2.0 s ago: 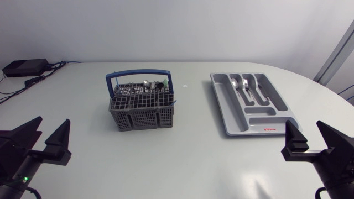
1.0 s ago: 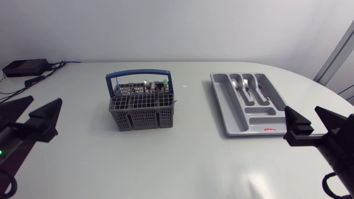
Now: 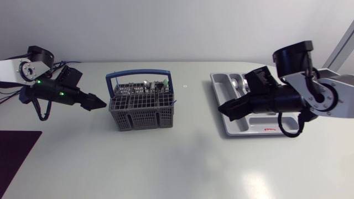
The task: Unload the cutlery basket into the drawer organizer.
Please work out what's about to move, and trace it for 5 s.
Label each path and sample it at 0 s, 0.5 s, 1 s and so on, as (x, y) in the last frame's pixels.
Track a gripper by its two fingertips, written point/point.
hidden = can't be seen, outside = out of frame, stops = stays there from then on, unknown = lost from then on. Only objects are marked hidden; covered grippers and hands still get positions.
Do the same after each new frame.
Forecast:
gray cutlery basket with blue handle: (142, 103) (147, 103) (155, 104) (162, 106) (165, 106) (165, 106) (164, 108) (164, 111) stops
blue straw: (168, 111) (174, 109) (181, 111) (189, 112) (192, 112) (192, 113) (191, 115) (191, 121) stops
blue straw: (119, 91) (123, 91) (131, 91) (137, 93) (139, 93) stops
robot's left gripper: (97, 104)/(109, 109) (108, 103)/(118, 108) (118, 103)/(128, 109) (127, 112)/(137, 120) (116, 105)/(127, 112) (122, 107)/(132, 115) (124, 109)/(135, 117) (121, 111)/(132, 120) (107, 101)/(120, 112) (109, 103)/(121, 119) (117, 103)/(130, 124)
robot's right gripper: (217, 111)/(235, 103) (186, 108)/(195, 104) (186, 110)/(192, 107) (189, 121)/(195, 117) (198, 112)/(212, 106) (200, 109)/(210, 107) (195, 116)/(203, 113) (205, 110)/(217, 106) (206, 125)/(221, 114) (198, 119)/(206, 113) (198, 116)/(202, 113)

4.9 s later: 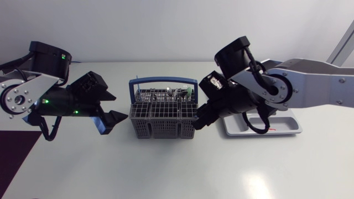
blue straw: (191, 121) (191, 121) (191, 121) (191, 121) (191, 121) (191, 121) (191, 121) (191, 120) (192, 116) (198, 111) (212, 107)
robot's left gripper: (116, 102)/(129, 123) (118, 105)/(130, 126) (118, 108)/(130, 129) (119, 108)/(131, 129) (123, 107)/(135, 128) (127, 110)/(138, 131) (127, 110)/(139, 130) (127, 110)/(139, 130) (127, 109)/(139, 129) (125, 107)/(137, 127) (123, 104)/(136, 125)
robot's right gripper: (197, 117)/(202, 113) (197, 117)/(200, 114) (197, 112)/(204, 107) (209, 131)/(222, 117) (198, 133)/(209, 116) (199, 127)/(205, 116) (196, 119)/(201, 109) (196, 116)/(197, 115) (195, 115)/(196, 115) (204, 106)/(204, 106) (226, 102)/(226, 102)

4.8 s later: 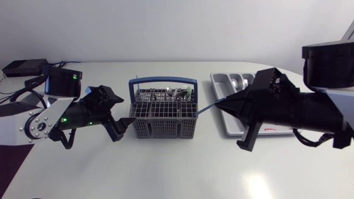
blue straw: (206, 108) (219, 104) (233, 101) (236, 101) (232, 106) (228, 109) stops
robot's left gripper: (124, 104)/(137, 125) (120, 103)/(133, 124) (114, 100)/(128, 120) (109, 98)/(124, 118) (105, 97)/(120, 115) (102, 82)/(116, 92) (120, 79)/(129, 86) (134, 80)/(141, 86) (140, 80)/(143, 83) (140, 82)/(142, 83) (134, 77)/(136, 78)
robot's right gripper: (215, 105)/(215, 105) (248, 79)/(248, 79) (245, 88)/(245, 88) (235, 92)/(235, 91) (229, 90)/(230, 90) (226, 88)/(238, 84) (230, 99)/(244, 93) (231, 108)/(245, 100) (231, 111)/(245, 103) stops

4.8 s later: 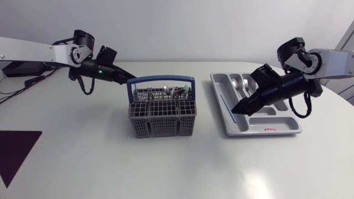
blue straw: (138, 97) (138, 97) (138, 97) (138, 97) (138, 97) (138, 96) (137, 95) (127, 76) (117, 57) (124, 50) (140, 43)
robot's left gripper: (138, 82)/(139, 83) (130, 66)/(132, 67) (126, 74)/(130, 76) (124, 82)/(130, 84) (132, 87)/(136, 89) (136, 86)/(138, 86) (136, 85)/(137, 85) (130, 74)/(131, 75) (116, 50)/(117, 51) (118, 41)/(120, 42) (140, 26)/(141, 28)
robot's right gripper: (231, 113)/(245, 105) (231, 113)/(245, 104) (231, 117)/(244, 108) (228, 119)/(241, 109) (225, 120)/(238, 109) (224, 119)/(237, 108) (222, 120)/(235, 109) (221, 122)/(234, 111) (222, 116)/(236, 102) (222, 104)/(238, 83) (209, 112)/(225, 86)

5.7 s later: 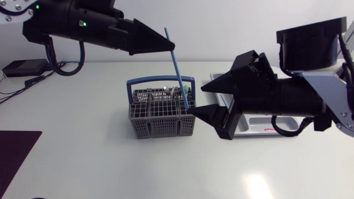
gray cutlery basket with blue handle: (163, 110) (163, 110) (163, 110) (163, 110) (163, 110) (163, 110) (163, 110) (162, 110) (158, 112) (150, 117) (149, 117)
blue straw: (177, 69) (182, 78) (182, 78) (187, 79) (215, 88) (231, 99) (228, 108) (227, 112) stops
robot's left gripper: (174, 53)/(175, 54) (180, 63)/(182, 64) (180, 63)/(182, 64) (168, 49)/(176, 51) (128, 41)/(143, 47) (119, 87)/(132, 105) (117, 107)/(129, 129) (123, 120)/(135, 141) (128, 120)/(139, 139) (115, 115)/(128, 131) (103, 114)/(117, 128)
robot's right gripper: (187, 112)/(201, 90) (178, 100)/(189, 83) (180, 92)/(183, 88) (183, 93)/(183, 92) (230, 92)/(230, 92) (229, 105)/(229, 105) (226, 109)/(234, 108) (200, 83)/(217, 77) (189, 84)/(204, 80) (182, 100)/(197, 93) (191, 105)/(204, 100)

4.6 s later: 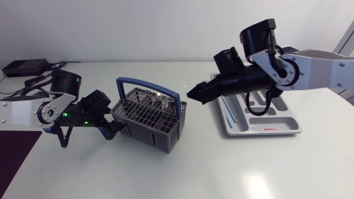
gray cutlery basket with blue handle: (149, 117) (149, 117) (154, 116) (157, 117) (157, 118) (157, 118) (158, 118) (158, 118) (162, 116) (165, 111) (164, 107)
robot's left gripper: (114, 115)/(126, 131) (104, 114)/(117, 128) (111, 102)/(124, 115) (123, 93)/(136, 104) (139, 86)/(151, 96) (133, 85)/(145, 96) (109, 105)/(120, 126) (116, 121)/(124, 143) (122, 111)/(131, 130) (125, 91)/(136, 106) (126, 85)/(138, 99)
robot's right gripper: (186, 97)/(202, 90) (188, 104)/(202, 100) (184, 107)/(197, 104) (181, 127)/(193, 121) (170, 138)/(183, 128) (186, 118)/(199, 109) (198, 100)/(210, 97) (191, 91)/(202, 88) (191, 100)/(203, 96) (197, 111)/(209, 107) (194, 112)/(207, 107)

